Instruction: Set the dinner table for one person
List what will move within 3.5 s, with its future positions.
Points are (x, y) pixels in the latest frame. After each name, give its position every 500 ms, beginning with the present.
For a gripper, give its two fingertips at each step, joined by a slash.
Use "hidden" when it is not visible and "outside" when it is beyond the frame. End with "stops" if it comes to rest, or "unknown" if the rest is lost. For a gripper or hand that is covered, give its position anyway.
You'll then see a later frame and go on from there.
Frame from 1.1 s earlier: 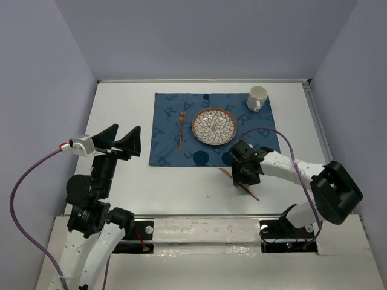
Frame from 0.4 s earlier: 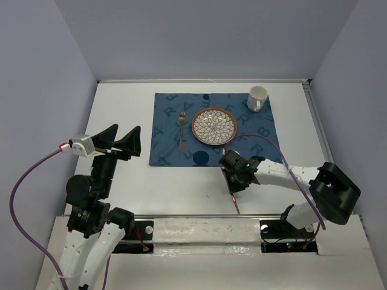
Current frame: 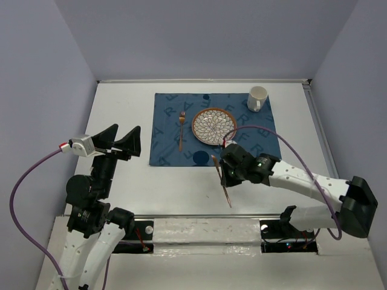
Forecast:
copper table knife: (221, 179) (236, 135) (240, 125) stops
robot's left gripper: (116, 124)/(138, 125) (117, 124)/(138, 125) (118, 123)/(139, 125) (119, 123)/(140, 124) (119, 123)/(140, 124) (118, 123)/(139, 122) (113, 124)/(135, 126) (107, 124)/(130, 127)
robot's right gripper: (223, 182)/(223, 182) (241, 122)/(241, 122) (245, 123)/(245, 123) (242, 127)/(242, 127) (238, 124)/(248, 124) (238, 122)/(256, 123) (253, 138)/(268, 130) (276, 140)/(293, 131)

